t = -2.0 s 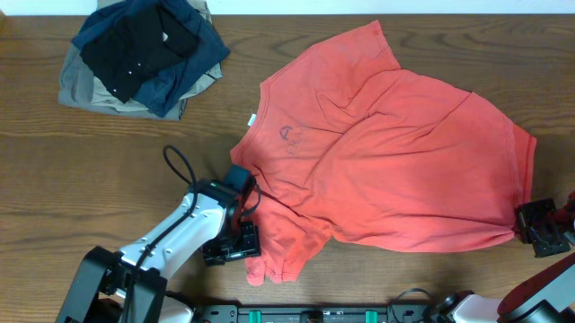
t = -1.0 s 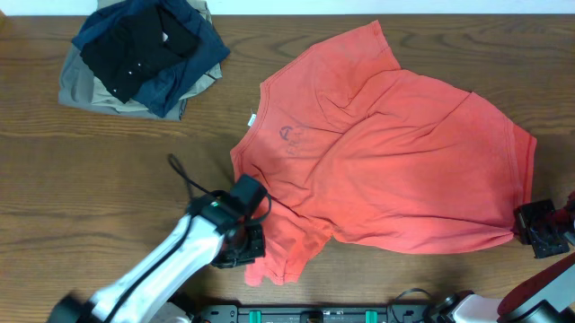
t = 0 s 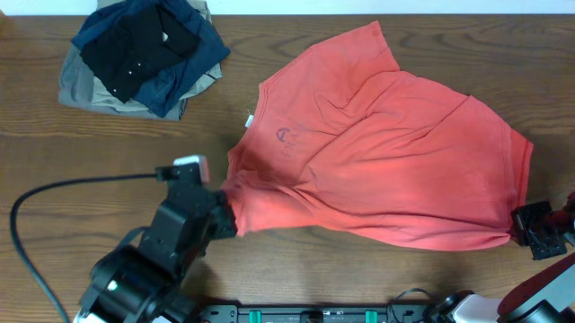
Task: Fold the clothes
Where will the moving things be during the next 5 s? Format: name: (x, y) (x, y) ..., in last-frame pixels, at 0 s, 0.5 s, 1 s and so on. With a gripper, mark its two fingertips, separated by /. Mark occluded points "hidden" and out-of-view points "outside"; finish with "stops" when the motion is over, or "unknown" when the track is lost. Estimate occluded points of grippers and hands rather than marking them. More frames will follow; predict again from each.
coral red T-shirt: (376, 151) (380, 144) (385, 138) (389, 132) (389, 131) (390, 131) (390, 131) (389, 131) (385, 133) (379, 136) (377, 136)
robot's left gripper: (223, 193)/(224, 193) (239, 149)/(240, 149) (244, 117)/(245, 117) (241, 107)/(242, 106) (249, 108)/(250, 108) (226, 117)/(267, 108) (254, 147)/(292, 146) (265, 171)/(293, 170) (256, 183)/(273, 181) (234, 215)/(240, 213) (235, 186)/(256, 177)
robot's right gripper: (513, 235)/(513, 235) (517, 224)/(517, 224) (527, 204)/(527, 204) (526, 187)/(526, 187) (534, 181)/(534, 181) (523, 166)/(543, 207) (488, 156)/(510, 187) (476, 166)/(494, 186) (475, 169)/(493, 190) (472, 174)/(492, 196) (471, 176)/(493, 200)

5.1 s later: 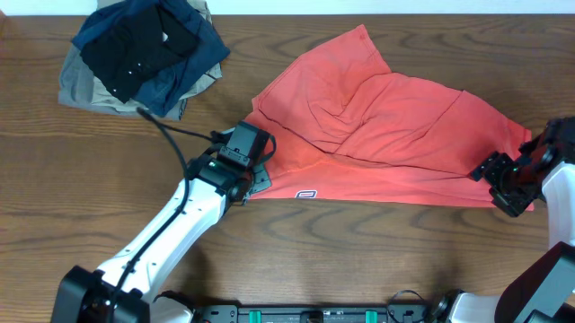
coral red T-shirt: (377, 136) (377, 136) (364, 143) (357, 147) stops
robot's left gripper: (249, 177)/(258, 174) (262, 182)/(263, 182) (236, 200)/(237, 199) (208, 213)/(209, 213) (196, 201)/(217, 185) (198, 213)/(233, 187) stops
robot's right gripper: (469, 175)/(492, 199) (465, 175)/(488, 197) (464, 175)/(487, 197) (466, 179)/(494, 205) (499, 191)/(520, 219) (508, 189)/(526, 213) (501, 193)/(516, 214) (500, 196)/(512, 213) (496, 197)/(508, 213) (495, 200)/(505, 213) (499, 204)/(501, 206)

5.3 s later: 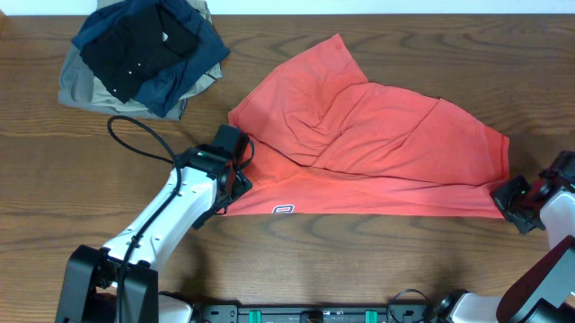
robot's left gripper: (201, 212)/(235, 187) (201, 212)/(235, 187) (201, 212)/(235, 187) (201, 212)/(235, 187) (202, 209)/(238, 186) (220, 175)/(260, 163) (233, 174)/(272, 163) (244, 174)/(271, 166) (251, 183)/(277, 175) (256, 181)/(274, 176) (267, 169)/(270, 168)
robot's right gripper: (501, 202)/(501, 202) (504, 183)/(504, 183) (501, 162)/(502, 164) (501, 157)/(507, 165) (475, 141)/(493, 164) (453, 152)/(474, 185) (447, 163)/(468, 197) stops

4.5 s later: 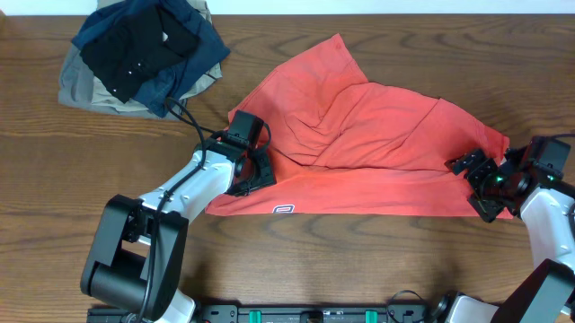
robot's left gripper: (256, 181)/(274, 176) (267, 169)/(270, 168) (277, 150)/(277, 150) (293, 135)/(294, 135) (288, 124)/(296, 122) (261, 123)/(299, 115) (215, 142)/(253, 131) (219, 148)/(252, 140) (234, 142)/(242, 140) (238, 111)/(239, 110) (224, 112)/(250, 97)

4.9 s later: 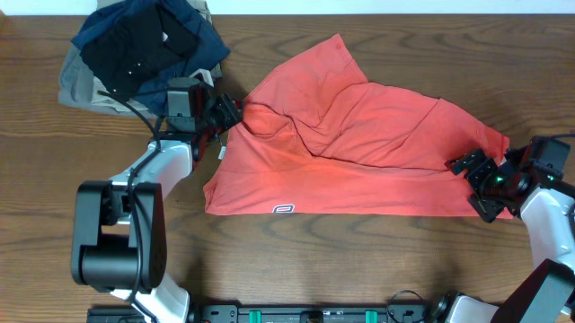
robot's left gripper: (229, 107)/(244, 99) (228, 112)/(255, 98) (213, 174)/(249, 163) (207, 191)/(244, 180) (237, 133)/(281, 137) (248, 122)/(289, 126) (240, 149)/(276, 153) (262, 168)/(263, 169) (245, 185)/(246, 185) (241, 183)/(242, 183) (242, 188)/(243, 188)
robot's right gripper: (447, 163)/(468, 197) (447, 163)/(468, 197) (447, 163)/(468, 197) (435, 166)/(450, 202) (438, 171)/(456, 207) (440, 175)/(462, 210) (442, 184)/(449, 191) (473, 199)/(473, 199) (480, 199)/(480, 199) (482, 193)/(482, 193) (477, 197)/(477, 197)

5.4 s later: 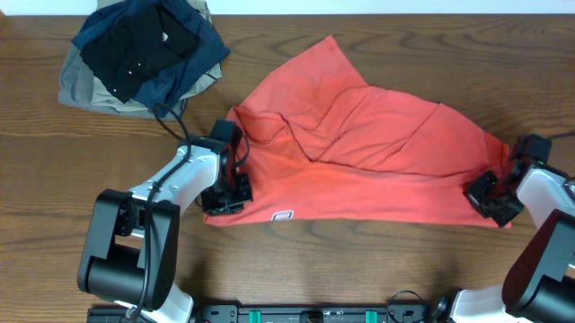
coral red T-shirt: (353, 153) (354, 164) (354, 171) (353, 171) (351, 175) (344, 183) (340, 189) stops
robot's left gripper: (240, 210)/(241, 210) (217, 242)/(218, 242) (217, 213)/(218, 213) (234, 197)/(235, 197) (234, 205)/(235, 205) (219, 252)/(220, 252) (205, 239)/(217, 235) (204, 106)/(249, 103) (241, 76)/(277, 84) (246, 83)/(278, 93) (261, 89)/(262, 90)
robot's right gripper: (475, 209)/(475, 209) (481, 242)/(481, 242) (498, 223)/(498, 223) (474, 203)/(474, 204) (467, 202)/(469, 204) (468, 203)/(471, 206) (463, 187)/(485, 209) (441, 154)/(475, 176) (418, 166)/(455, 185) (420, 166)/(456, 185) (428, 164)/(467, 183)

